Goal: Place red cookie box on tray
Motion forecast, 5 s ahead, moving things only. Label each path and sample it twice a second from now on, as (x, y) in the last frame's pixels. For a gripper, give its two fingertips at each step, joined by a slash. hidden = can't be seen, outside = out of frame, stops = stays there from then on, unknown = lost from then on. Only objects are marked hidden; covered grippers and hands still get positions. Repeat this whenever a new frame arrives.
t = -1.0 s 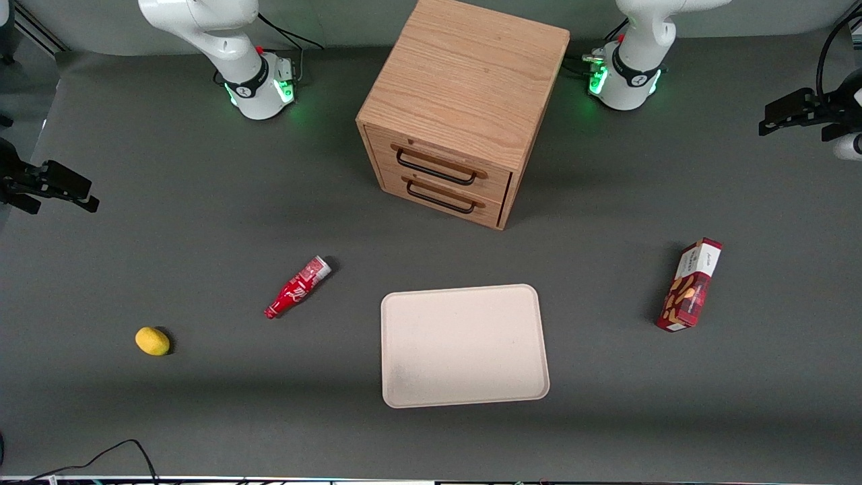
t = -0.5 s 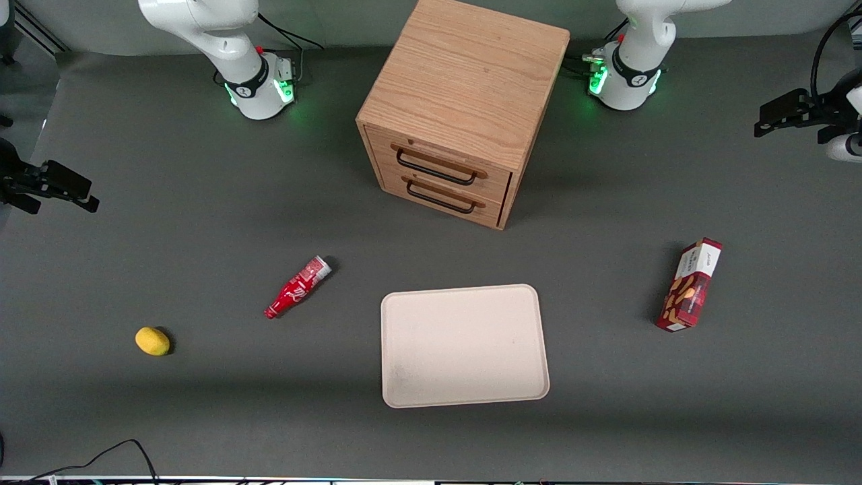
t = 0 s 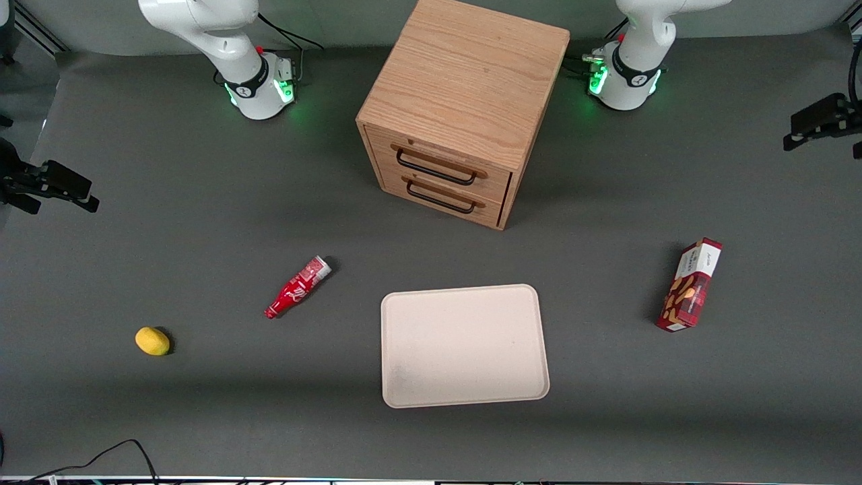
red cookie box: (690, 284) (690, 284) (690, 284) (690, 284) (690, 284) (687, 285) (721, 271) (732, 231) (633, 240) (563, 303) (539, 323)
gripper: (784, 145)/(849, 152) (764, 211)/(814, 231) (708, 245)/(747, 264) (682, 261)/(718, 279) (673, 274)/(699, 286) (681, 280)/(690, 284) (716, 270)/(727, 275) (730, 216)/(744, 219) (613, 238)/(626, 236) (549, 304)/(560, 303) (525, 326)/(535, 325)

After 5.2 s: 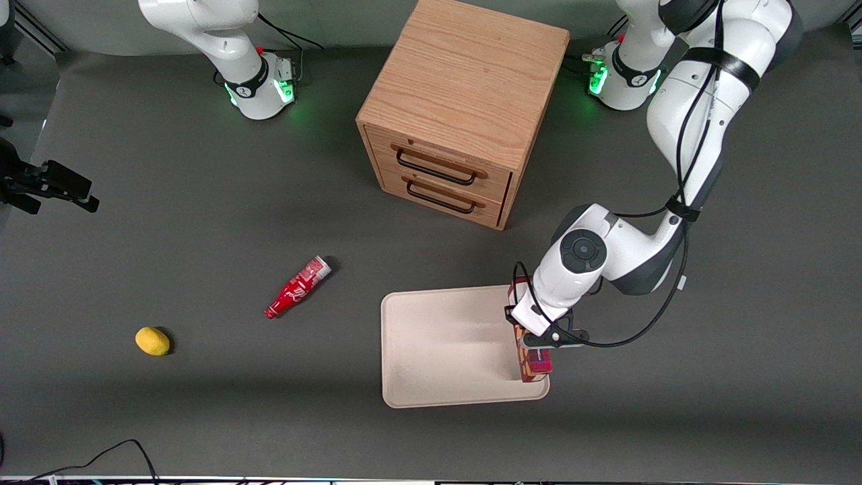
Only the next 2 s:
gripper: (522, 325)/(531, 325) (525, 327)/(537, 327) (515, 327)/(552, 325) (543, 304)/(587, 299) (668, 221)/(725, 218)

